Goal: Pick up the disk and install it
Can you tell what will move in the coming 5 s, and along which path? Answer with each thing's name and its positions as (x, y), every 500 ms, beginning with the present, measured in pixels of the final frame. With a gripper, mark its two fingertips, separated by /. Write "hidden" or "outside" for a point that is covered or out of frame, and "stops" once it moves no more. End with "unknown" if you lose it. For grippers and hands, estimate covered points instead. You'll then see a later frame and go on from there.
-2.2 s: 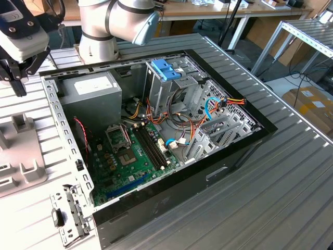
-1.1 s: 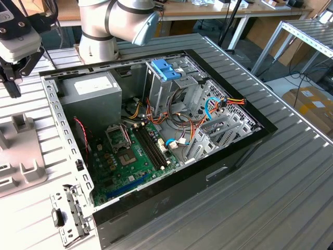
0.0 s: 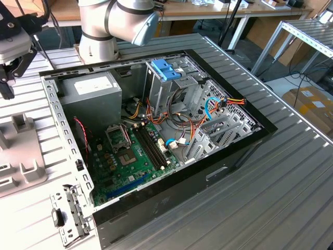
gripper: (16, 101)/(16, 101) (13, 102)/(12, 102) (10, 103)/(9, 103) (7, 103)/(6, 103) (3, 104)/(2, 104) outside outside outside outside outside outside

